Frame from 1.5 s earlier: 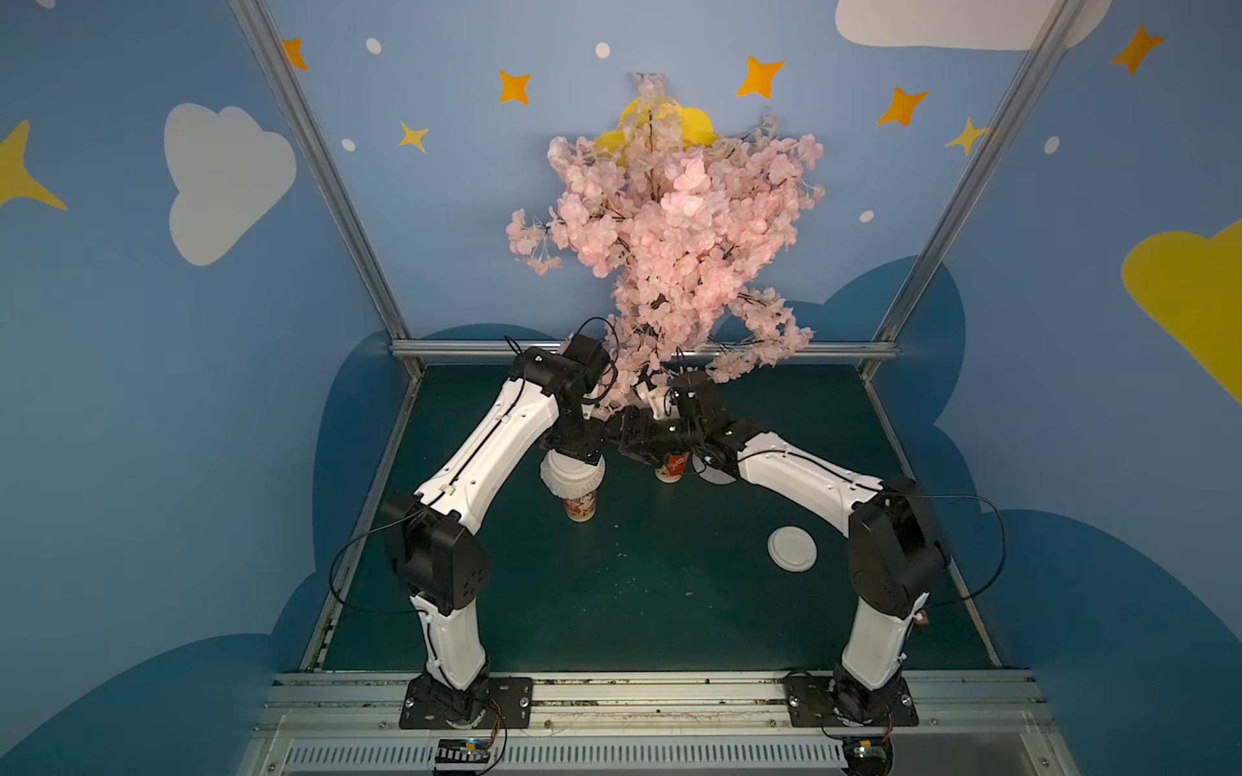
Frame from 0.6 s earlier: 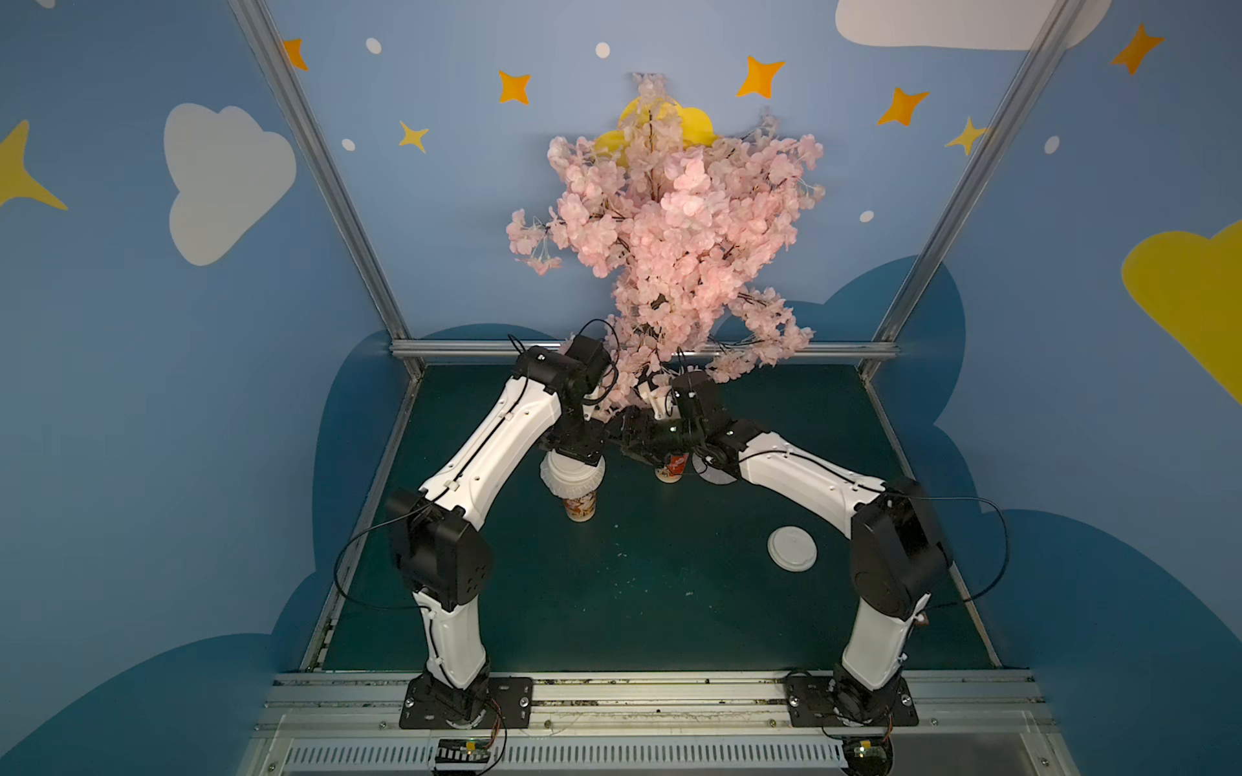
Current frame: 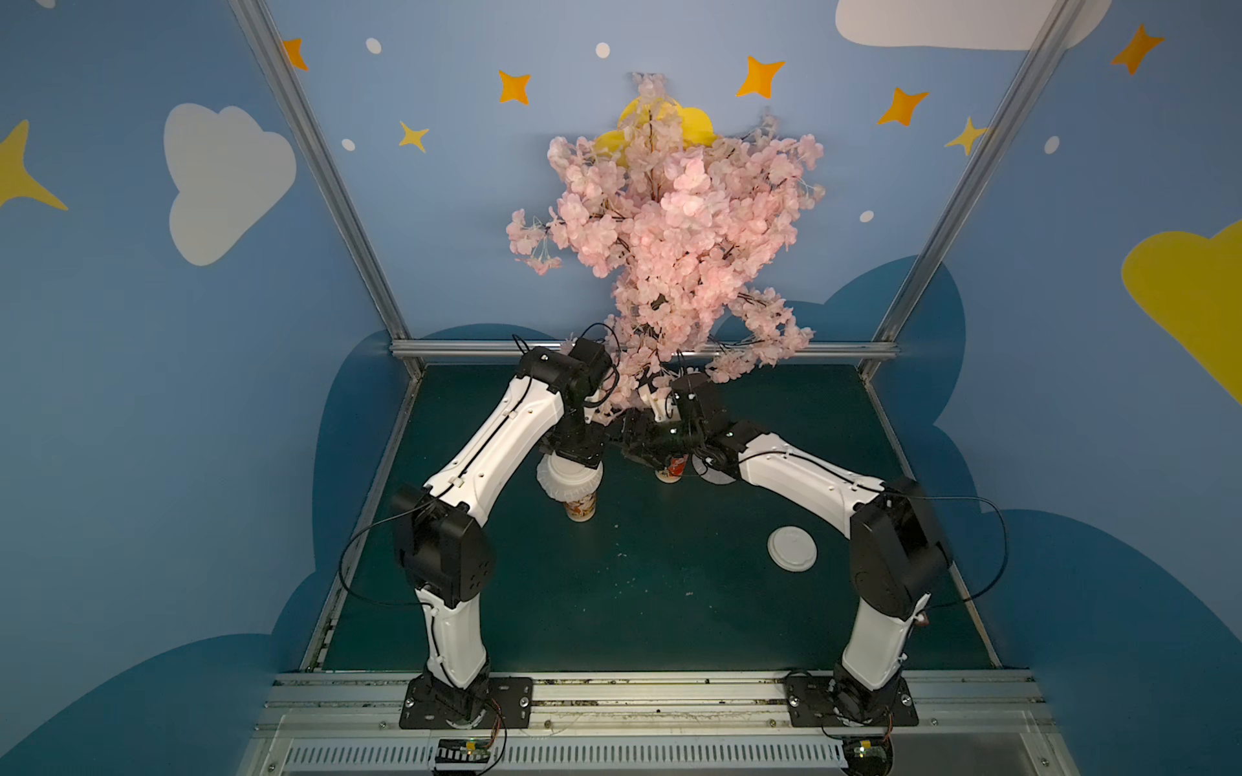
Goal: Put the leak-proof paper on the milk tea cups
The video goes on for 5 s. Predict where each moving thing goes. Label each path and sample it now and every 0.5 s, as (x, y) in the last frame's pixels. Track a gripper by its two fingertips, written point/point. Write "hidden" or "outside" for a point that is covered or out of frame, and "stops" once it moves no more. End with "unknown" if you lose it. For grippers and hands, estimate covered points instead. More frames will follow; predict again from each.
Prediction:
right gripper: (613, 454)/(611, 429) (613, 454)/(611, 429) (610, 455)/(608, 431) (603, 459)/(601, 437) (599, 460)/(597, 440) (595, 460)/(594, 442) (594, 460)/(592, 442) stops

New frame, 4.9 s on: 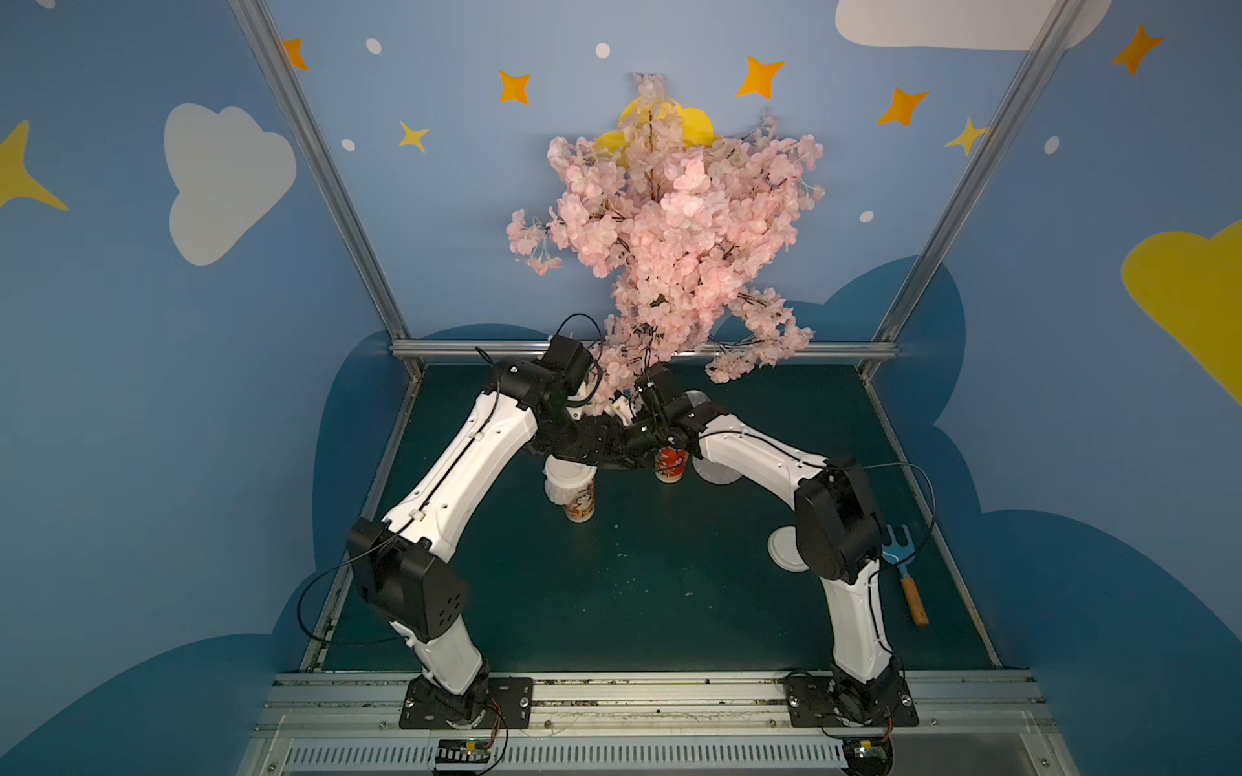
left gripper: (596, 464)/(582, 448) (583, 464)/(573, 449) (571, 464)/(564, 449) (559, 464)/(555, 450) (562, 467)/(558, 454) (565, 467)/(561, 454) (567, 466)/(563, 454) (565, 468)/(562, 455) (563, 471)/(560, 458) (560, 475)/(557, 463) (557, 479)/(555, 468)

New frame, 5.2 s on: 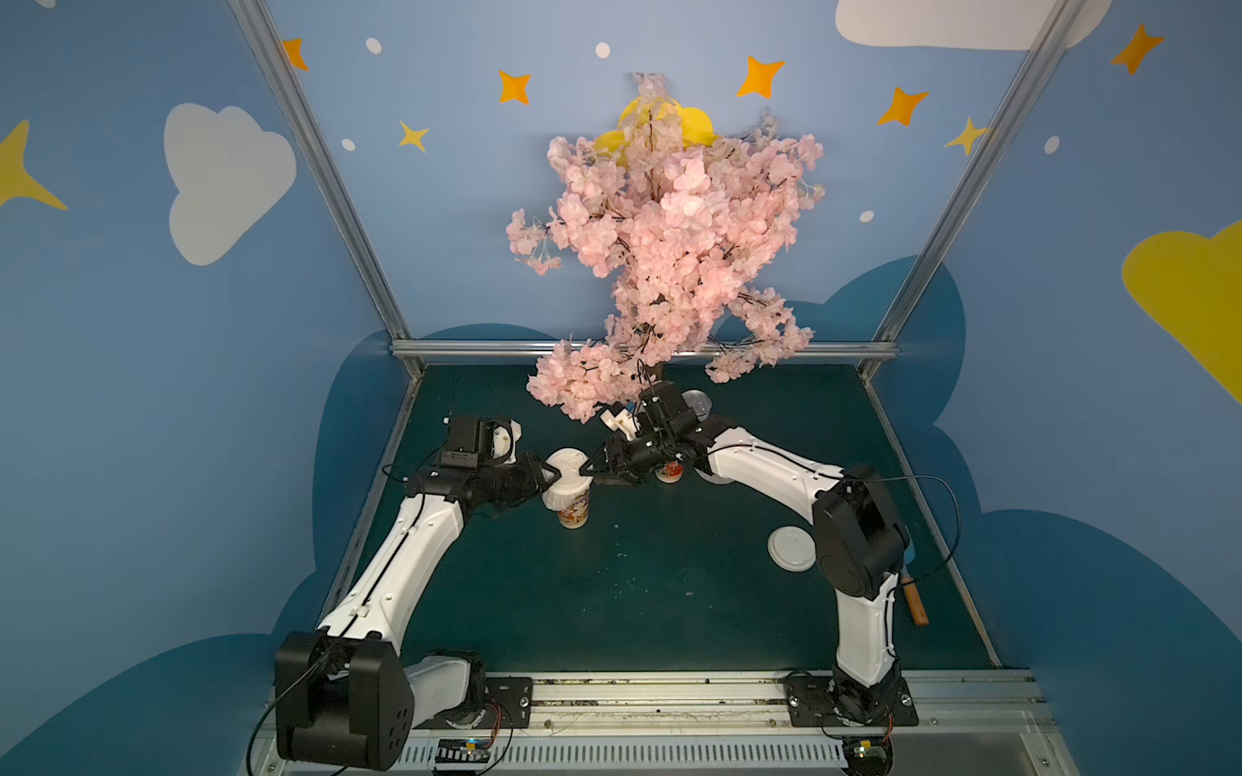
round translucent leak-proof paper: (718, 462) (718, 462) (718, 462) (718, 462) (718, 462) (718, 462) (718, 462) (713, 466) (701, 485) (686, 508) (682, 512)
left gripper: (557, 479)/(555, 468) (557, 479)/(555, 468) (559, 483)/(555, 471) (568, 470)/(564, 449) (612, 478)/(611, 448) (658, 483)/(658, 453) (671, 482)/(671, 453) (665, 499)/(665, 469) (670, 519)/(670, 488) (678, 539)/(678, 506) (676, 539)/(685, 502)
right gripper: (586, 477)/(580, 469) (586, 477)/(578, 469) (586, 479)/(578, 469) (614, 466)/(613, 448) (690, 473)/(686, 455) (747, 483)/(737, 466) (748, 454)/(735, 436) (734, 450)/(724, 433) (725, 475)/(715, 459) (716, 504)/(706, 489) (711, 512)/(699, 498)

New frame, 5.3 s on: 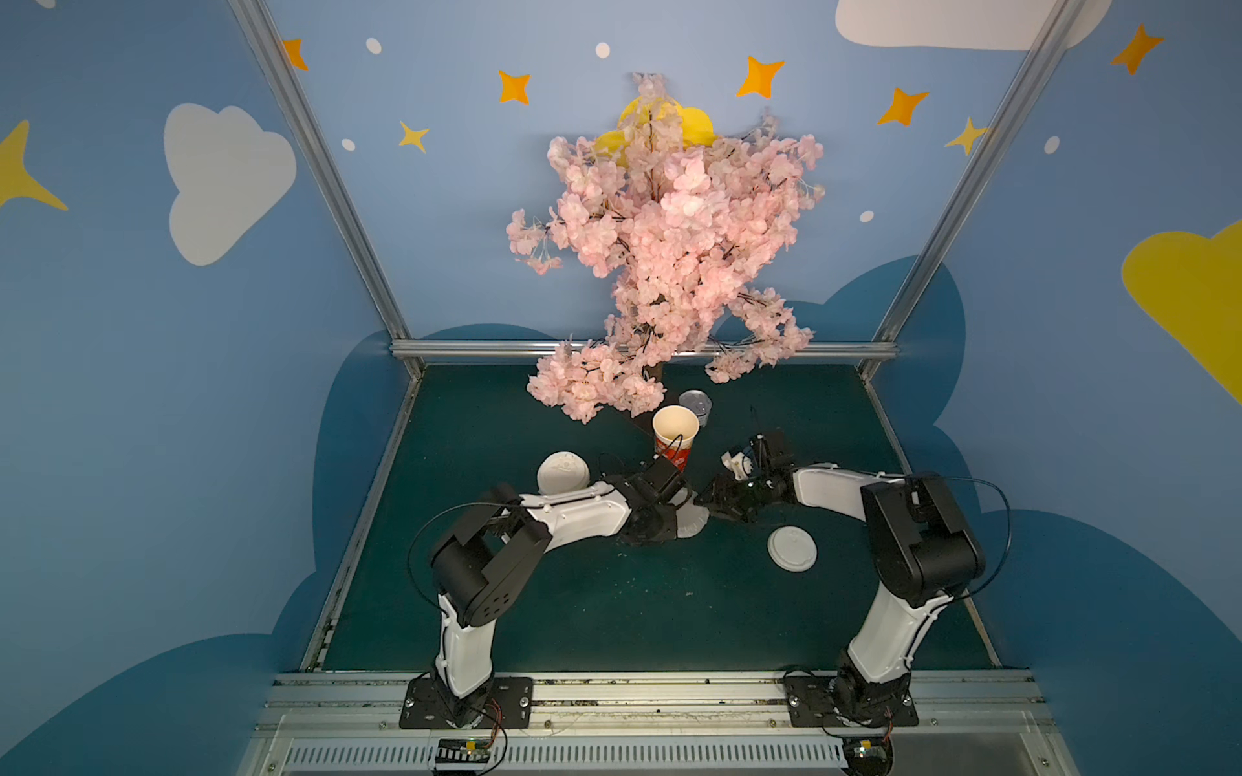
round translucent leak-proof paper: (681, 512) (674, 509) (670, 508) (670, 508) (669, 508) (668, 507) (675, 503) (681, 485) (668, 444) (668, 418) (674, 417)
left gripper: (673, 535)/(689, 497) (675, 535)/(688, 494) (664, 524)/(676, 480) (656, 517)/(668, 472) (656, 518)/(668, 473) (656, 518)/(668, 473) (656, 508)/(664, 463) (651, 485)/(652, 445) (640, 468)/(637, 432) stops
right gripper: (708, 514)/(695, 501) (700, 515)/(687, 502) (697, 516)/(684, 502) (695, 516)/(682, 502) (693, 515)/(680, 502) (691, 507)/(684, 500) (692, 499)/(688, 494) (693, 480)/(692, 476) (681, 437)/(681, 434) (684, 412)/(684, 408) (696, 415)/(696, 411)

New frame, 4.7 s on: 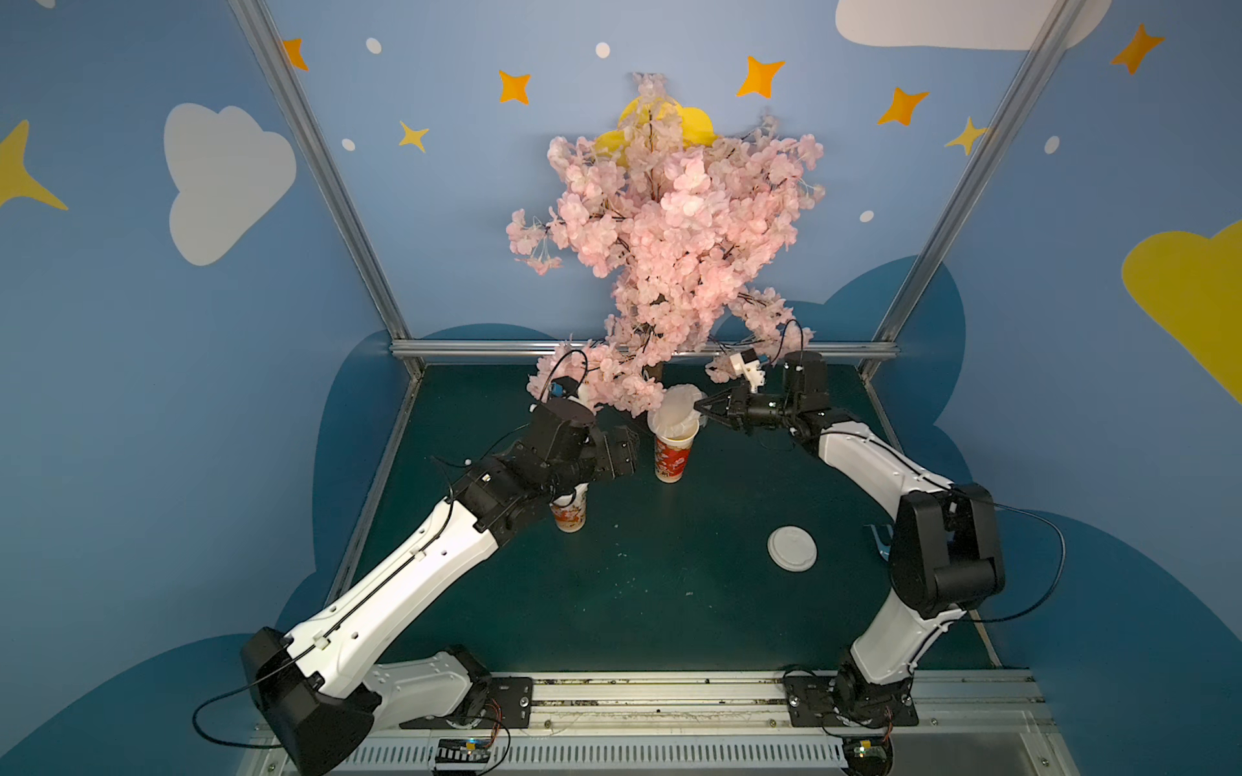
left gripper: (633, 469)/(631, 433) (633, 473)/(631, 436) (633, 475)/(631, 438) (633, 475)/(631, 438) (635, 477)/(633, 440) (645, 481)/(645, 447) (666, 490)/(666, 457) (673, 499)/(673, 466) stops
right gripper: (695, 407)/(695, 404) (697, 421)/(697, 417) (700, 424)/(700, 421) (704, 431)/(702, 421) (719, 444)/(714, 425) (749, 476)/(743, 455) (787, 555)/(781, 528) (780, 554)/(772, 529) (776, 549)/(772, 524) stops

